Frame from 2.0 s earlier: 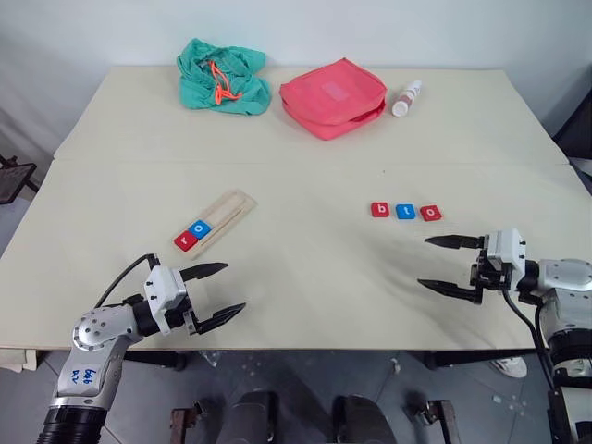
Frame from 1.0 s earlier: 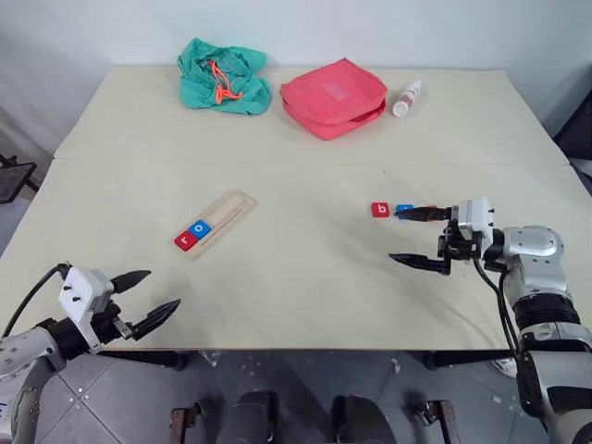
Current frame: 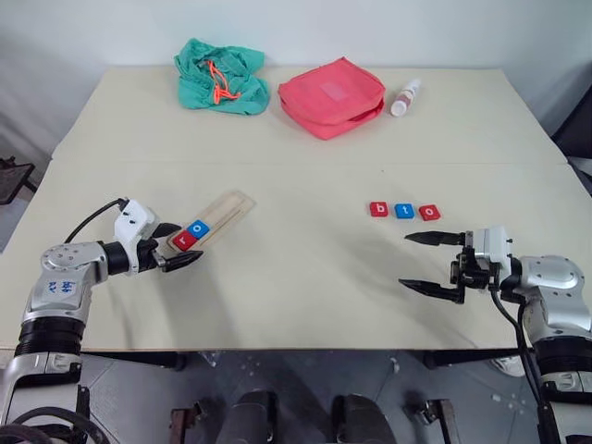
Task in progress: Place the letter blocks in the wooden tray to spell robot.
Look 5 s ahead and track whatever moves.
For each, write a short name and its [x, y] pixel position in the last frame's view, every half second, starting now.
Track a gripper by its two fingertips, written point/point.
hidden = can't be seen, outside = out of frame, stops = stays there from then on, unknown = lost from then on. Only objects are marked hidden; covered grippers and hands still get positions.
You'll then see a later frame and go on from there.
wooden tray: [213, 225] [216, 224] [248, 235] [281, 245] [322, 255] [345, 266] [346, 272] stops
red letter r block: [184, 241] [187, 239] [217, 244] [247, 250] [284, 256] [306, 263] stops
blue letter o block: [198, 229] [201, 228] [233, 236] [265, 244] [305, 253] [327, 262] [328, 267] stops
left gripper: [182, 228]/[204, 252] [189, 224]/[209, 250] [220, 230]/[234, 259] [250, 237]/[260, 268] [290, 242]/[295, 276] [314, 246]/[315, 283] [307, 237]/[309, 275] [281, 228]/[286, 267] [257, 240]/[262, 282] [244, 244]/[248, 289] [246, 245]/[250, 290]
right gripper: [404, 237]/[399, 280] [406, 237]/[399, 280] [410, 234]/[403, 279] [414, 232]/[408, 277] [424, 240]/[416, 285] [434, 247]/[421, 291] [439, 242]/[424, 285] [447, 239]/[429, 277] [463, 248]/[437, 277] [473, 249]/[442, 273] [470, 237]/[438, 260]

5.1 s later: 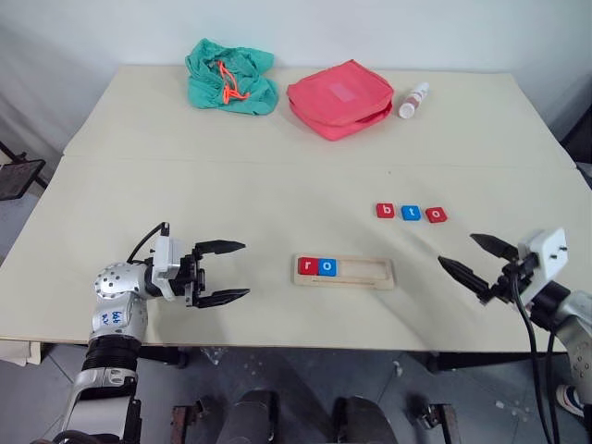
red letter b block: [385, 211] [384, 210] [376, 208] [373, 207] [373, 207] [372, 207] [368, 204] [375, 206] [424, 244] [419, 272] [417, 276]
red letter o block: [436, 215] hidden hidden hidden [425, 209] [424, 209] [424, 209] [425, 210] stops
blue letter t block: [411, 213] [410, 213] [401, 210] [398, 208] hidden hidden hidden hidden [404, 211] stops
left gripper: [246, 245]/[250, 290] [247, 241]/[252, 286] [250, 239]/[258, 284] [253, 239]/[260, 284] [253, 241]/[261, 285] [254, 240]/[263, 285] [254, 240]/[264, 284] [255, 240]/[264, 285] [257, 244]/[263, 289] [255, 246]/[259, 290] [254, 248]/[258, 294]
right gripper: [470, 235]/[438, 257] [413, 205]/[378, 219] [397, 199]/[367, 214] [387, 198]/[357, 212] [381, 197]/[352, 212] [376, 197]/[349, 213] [371, 195]/[349, 209] [382, 201]/[366, 211] [432, 241]/[413, 248] [432, 264]/[408, 271] [428, 263]/[405, 290]

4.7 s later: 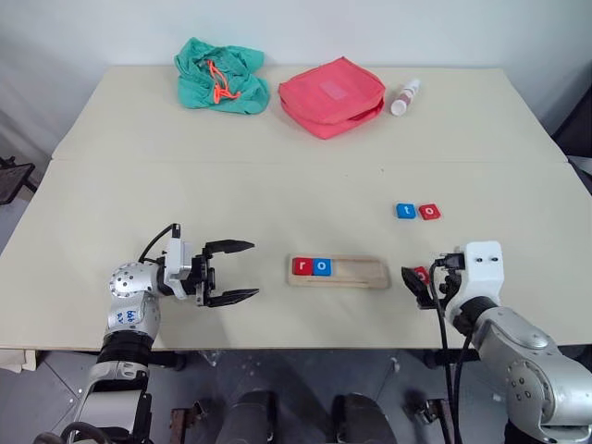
red letter b block: [418, 276] [416, 276] [418, 276] [418, 277] [393, 253] [361, 252] [344, 264] stops
left gripper: [255, 245]/[259, 290] [253, 251]/[258, 297] [250, 265]/[253, 313] [247, 266]/[253, 315] [249, 257]/[255, 305] stops
right gripper: [437, 262]/[401, 268] [422, 264]/[407, 304] [412, 254]/[412, 294] [411, 265]/[415, 289] [390, 244]/[388, 263] [359, 241]/[354, 261] [341, 251]/[338, 272] [344, 249]/[339, 281] [345, 259]/[341, 286] [340, 275]/[338, 286] [335, 275]/[334, 280]

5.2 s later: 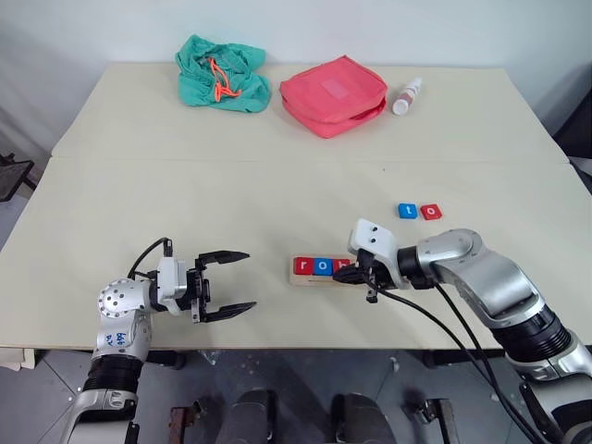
red letter o block: [431, 212] [431, 212] hidden [438, 215] [436, 214] [431, 212] [429, 212] [431, 216] [435, 234] [424, 257] [425, 260]
left gripper: [250, 255]/[257, 302] [254, 252]/[259, 299] [255, 252]/[260, 299] [253, 248]/[259, 294] stops
right gripper: [334, 273]/[332, 277] [344, 261]/[342, 267] [396, 250]/[386, 261] [482, 246]/[446, 262] [487, 243]/[450, 256] [477, 223]/[441, 233] [448, 202]/[418, 212] [440, 208]/[419, 214] [443, 229]/[424, 234] [433, 252]/[414, 254] [437, 239]/[401, 257]

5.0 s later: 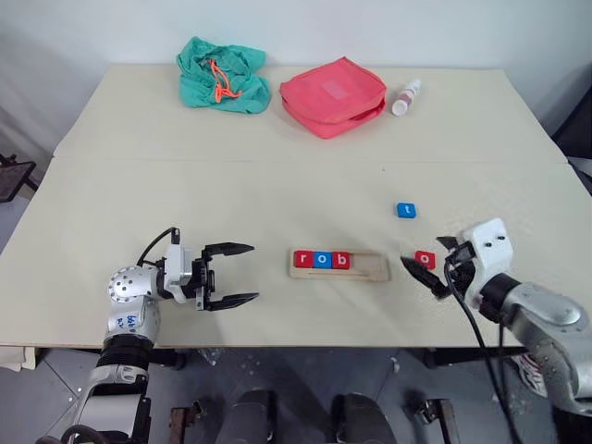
red letter o block: [425, 260] [426, 260] [423, 259] [386, 244] [368, 254] [362, 261] [362, 261] [363, 261] [355, 261] stops
left gripper: [255, 248]/[259, 294] [248, 253]/[253, 299] [240, 255]/[248, 302] [242, 249]/[250, 296] [242, 251]/[250, 297] [241, 252]/[251, 298] [245, 247]/[254, 293] [247, 246]/[255, 292] [242, 249]/[252, 295] [247, 243]/[256, 289] [250, 243]/[256, 288]
right gripper: [437, 239]/[401, 257] [427, 240]/[416, 274] [424, 250]/[418, 269] [386, 234]/[383, 255] [367, 239]/[366, 268] [357, 240]/[360, 278] [369, 247]/[368, 268] [374, 257]/[373, 263] [365, 256]/[364, 261] [416, 240]/[400, 261] [443, 229]/[408, 244]

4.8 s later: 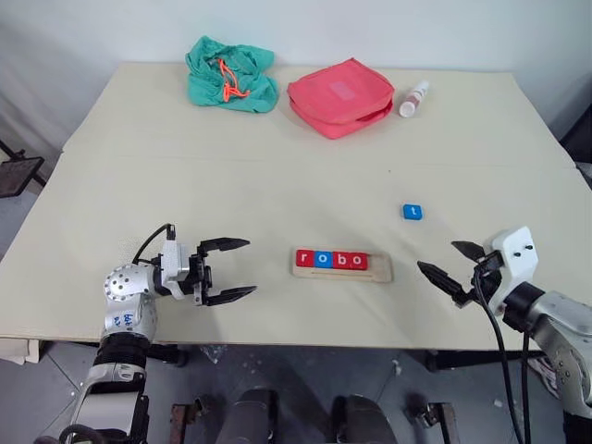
blue letter t block: [413, 212] [408, 210] [401, 209] [410, 216] [422, 262] [414, 265] [413, 266] [410, 266] [397, 257] [380, 257] [374, 261]
left gripper: [250, 241]/[257, 287] [250, 245]/[255, 290] [243, 250]/[251, 296] [243, 249]/[252, 296] [248, 247]/[253, 294] [249, 248]/[254, 295] [245, 254]/[252, 300] stops
right gripper: [451, 242]/[417, 262] [431, 208]/[395, 217] [405, 197]/[378, 210] [416, 209]/[399, 216] [428, 254]/[409, 260] [424, 251]/[397, 275] [416, 245]/[408, 282] [411, 252]/[412, 278] [399, 247]/[399, 267] [382, 243]/[382, 271] [377, 242]/[378, 282]

